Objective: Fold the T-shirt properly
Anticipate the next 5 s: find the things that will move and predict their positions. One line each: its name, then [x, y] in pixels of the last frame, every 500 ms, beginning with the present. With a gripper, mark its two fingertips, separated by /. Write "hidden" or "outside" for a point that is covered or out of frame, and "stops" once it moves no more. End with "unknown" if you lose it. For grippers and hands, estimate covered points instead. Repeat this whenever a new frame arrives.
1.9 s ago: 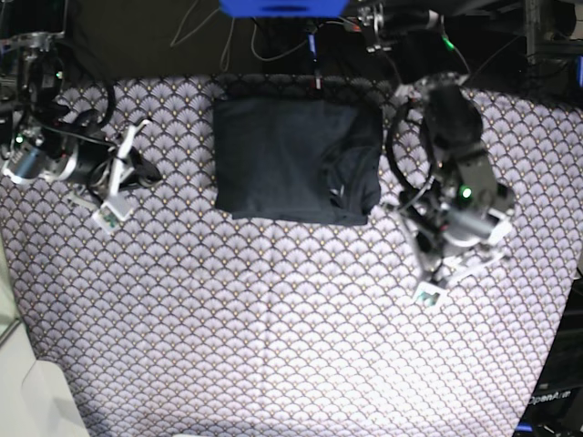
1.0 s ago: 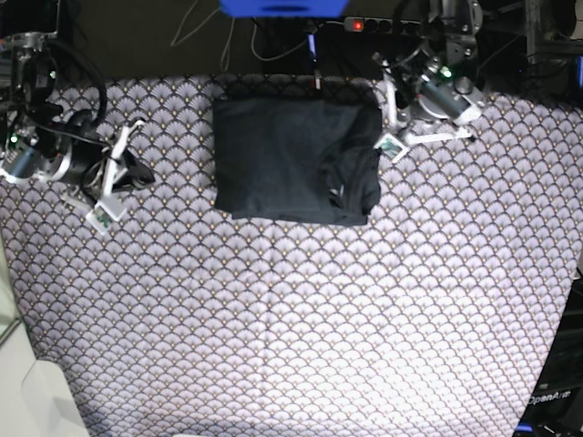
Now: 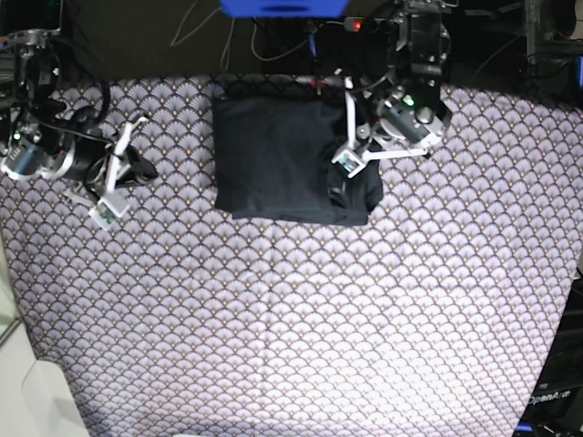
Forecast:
black T-shirt: [297, 160] [295, 162] [293, 164] [294, 164] [294, 164] [293, 165] [286, 172] [279, 179] stops
robot's left gripper: [361, 117]/[361, 117] [373, 145]/[373, 144] [359, 173]/[359, 173] [404, 143]/[404, 143] [380, 119]/[380, 119] [369, 117]/[368, 117] [359, 142]/[359, 142] [352, 192]/[352, 192] [354, 199]/[354, 199] [367, 163]/[366, 162] [352, 178]/[352, 178]
robot's right gripper: [155, 176]/[154, 177] [155, 177]/[154, 178] [156, 168]/[155, 169] [156, 169]/[155, 170] [157, 170]/[155, 171] [157, 169]/[155, 170] [156, 171]/[155, 172] [157, 168]/[156, 169] [157, 165]/[156, 166] [170, 220]/[169, 221] [218, 185]/[217, 186]

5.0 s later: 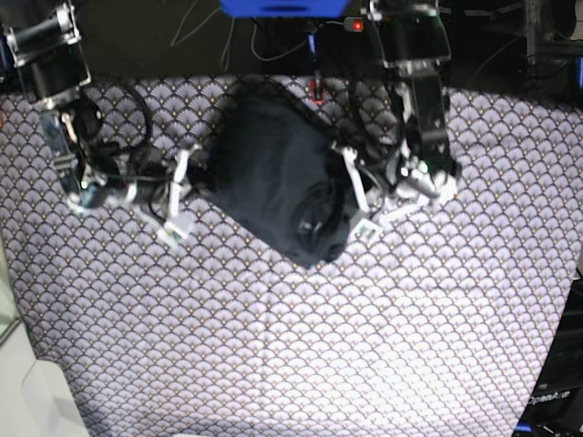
robot's left gripper: [352, 178]/[352, 178] [339, 214]/[339, 214] [313, 234]/[313, 234] [427, 209]/[427, 209] [403, 166]/[403, 166] [333, 218]/[333, 218] [302, 231]/[302, 230] [390, 226]/[390, 226] [419, 100]/[419, 100] [401, 25]/[401, 25] outside
robot's right gripper: [218, 185]/[217, 186] [235, 130]/[234, 131] [223, 119]/[222, 120] [166, 145]/[165, 146] [159, 122]/[158, 123] [153, 108]/[152, 108] [140, 92]/[139, 93] [125, 80]/[124, 81] [113, 37]/[111, 38] outside outside

